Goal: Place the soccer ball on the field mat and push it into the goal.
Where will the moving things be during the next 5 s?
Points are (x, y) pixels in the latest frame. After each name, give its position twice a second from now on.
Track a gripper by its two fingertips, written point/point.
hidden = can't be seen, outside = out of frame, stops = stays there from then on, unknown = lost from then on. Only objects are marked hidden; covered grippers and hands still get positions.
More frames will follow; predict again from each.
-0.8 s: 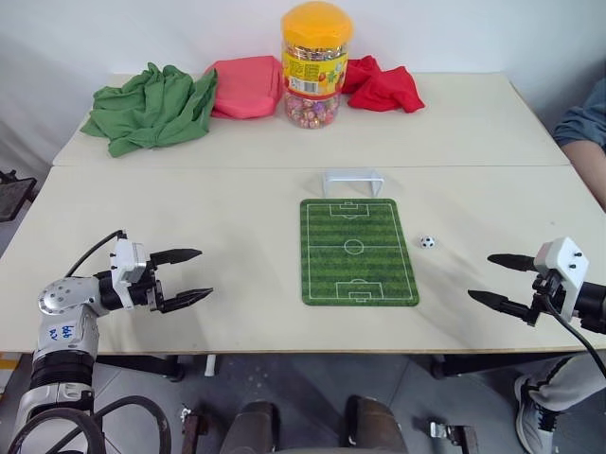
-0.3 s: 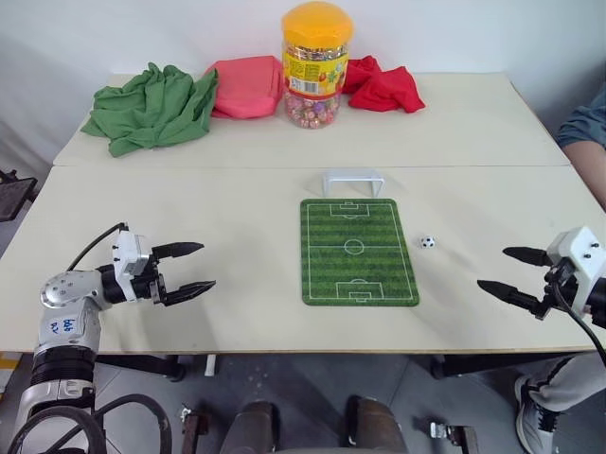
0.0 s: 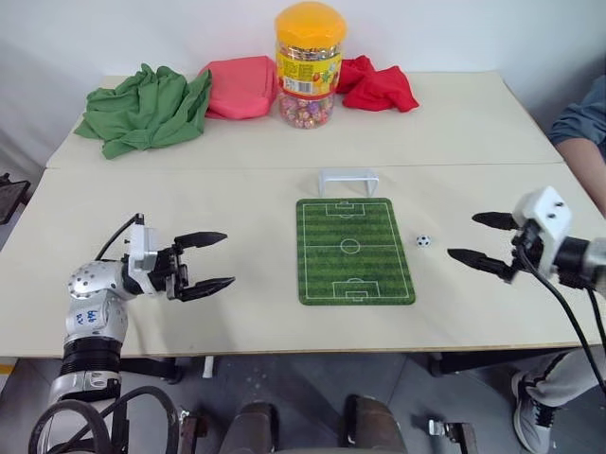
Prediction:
small soccer ball: (423, 241) (426, 241) (427, 240) (391, 264) (359, 283) (359, 288) (360, 290) (361, 286) (361, 284) (358, 273) (354, 224)
left gripper: (227, 236)/(235, 278) (241, 257)/(244, 304) (238, 258)/(242, 305) (244, 263)/(248, 312) (250, 269)/(252, 320) (245, 288)/(245, 339) (247, 287)/(248, 336) (248, 280)/(250, 329) (249, 275)/(251, 323) (248, 274)/(249, 322) (246, 271)/(246, 320)
right gripper: (472, 218)/(447, 251) (424, 228)/(407, 256) (421, 235)/(416, 245) (382, 258)/(381, 271) (349, 277)/(351, 292) (348, 283)/(351, 298) (348, 283)/(351, 301) (355, 267)/(358, 295) (358, 269)/(360, 291) (354, 278)/(354, 282) (350, 253)/(350, 257)

